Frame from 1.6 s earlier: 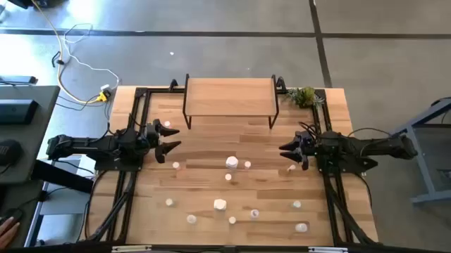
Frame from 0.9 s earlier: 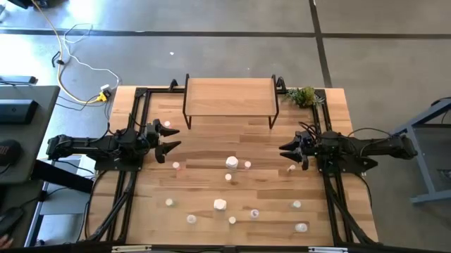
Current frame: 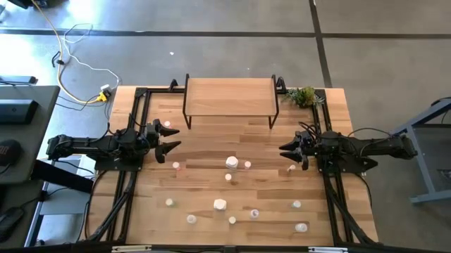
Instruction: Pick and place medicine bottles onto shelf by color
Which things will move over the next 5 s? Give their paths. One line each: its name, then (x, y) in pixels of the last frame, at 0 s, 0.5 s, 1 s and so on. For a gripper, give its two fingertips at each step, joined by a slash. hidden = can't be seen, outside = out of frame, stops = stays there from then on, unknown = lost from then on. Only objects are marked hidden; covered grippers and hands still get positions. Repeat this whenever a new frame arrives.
robot's left gripper: (180, 133)/(182, 143) (180, 133)/(182, 143) (180, 133)/(182, 143) (180, 133)/(182, 143) (180, 133)/(182, 142) (180, 132)/(181, 141) (179, 129)/(179, 138) (174, 120)/(173, 128) (163, 113)/(160, 120) (172, 114)/(168, 126) (195, 121)/(195, 136)

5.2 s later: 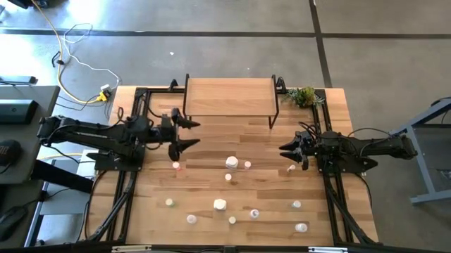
large white medicine bottle: (232, 163) (232, 163) (232, 163) (232, 163) (232, 163) (232, 163) (232, 163) (232, 163) (233, 162) (225, 129) (217, 96)
robot's left gripper: (202, 126)/(201, 141) (215, 131)/(214, 147) (230, 137)/(230, 152) (234, 147)/(234, 161) (234, 153)/(233, 167) (233, 156)/(233, 169) (234, 156)/(234, 168) (234, 158)/(234, 166) (234, 156)/(235, 164) (234, 129)/(236, 137) (217, 87)/(221, 94)

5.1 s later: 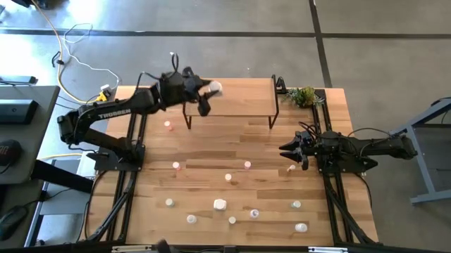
large white medicine bottle: (215, 89) (201, 81) (202, 84) stops
robot's left gripper: (213, 82)/(217, 89) (199, 75)/(203, 81) (201, 78)/(204, 84) (203, 78)/(207, 84) (201, 74)/(207, 83) (196, 68)/(203, 78) (204, 84)/(207, 96) (215, 121)/(212, 134) (215, 128)/(216, 139) (211, 132)/(215, 144) (210, 134)/(214, 146)

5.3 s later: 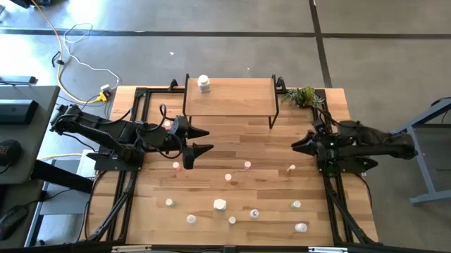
slim white bottle: (291, 169) (291, 169) (291, 169) (291, 169) (291, 169) hidden hidden hidden (264, 143) (266, 106) hidden
robot's left gripper: (210, 134)/(214, 146) (210, 134)/(214, 147) (211, 136)/(214, 150) (211, 136)/(214, 150) (211, 136)/(214, 150) (211, 136)/(214, 150) (211, 135)/(214, 150) (213, 124)/(216, 139) (210, 122)/(211, 137) (206, 119)/(210, 131) (199, 119)/(205, 129)
robot's right gripper: (292, 149)/(291, 146) (295, 150)/(298, 149) (293, 160)/(298, 158) (292, 165)/(298, 163) (291, 168)/(297, 166) (290, 169)/(296, 166) (292, 168)/(294, 167) (280, 166)/(282, 165) (267, 143)/(269, 142) (269, 107)/(271, 105) (275, 82)/(277, 80)

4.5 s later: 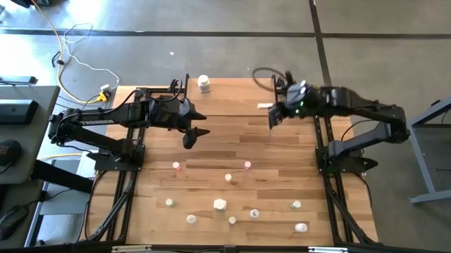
robot's left gripper: (206, 119)/(210, 131) (199, 119)/(205, 129) (198, 120)/(205, 129) (198, 120)/(205, 129) (198, 120)/(205, 129) (198, 120)/(205, 129) (198, 120)/(205, 129) (198, 120)/(205, 129) (190, 128)/(196, 138) (179, 149)/(183, 161) (171, 156)/(175, 168)
robot's right gripper: (269, 107)/(271, 105) (275, 82)/(277, 80) (271, 99)/(273, 96) (267, 106)/(268, 103) (267, 105)/(268, 103) (267, 106)/(269, 103) (267, 106)/(270, 102) (264, 98)/(267, 94) (262, 88)/(265, 83) (262, 82)/(265, 77) (262, 82)/(265, 77)

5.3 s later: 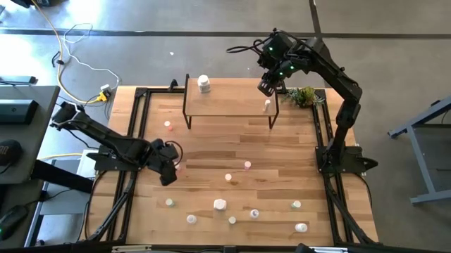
pink bottle with white cap: (177, 167) (177, 167) (177, 167) (178, 166) (180, 165) (191, 150) (196, 103) (199, 82) (201, 91) (206, 95) hidden
robot's left gripper: (171, 158)/(176, 170) (173, 158)/(179, 169) (174, 158)/(178, 167) (177, 162)/(179, 168) (178, 164)/(180, 168) (192, 146)/(194, 150) (195, 99)/(198, 104) (195, 78)/(199, 82) (195, 96)/(199, 100) (199, 101)/(202, 104) (200, 102)/(203, 105)

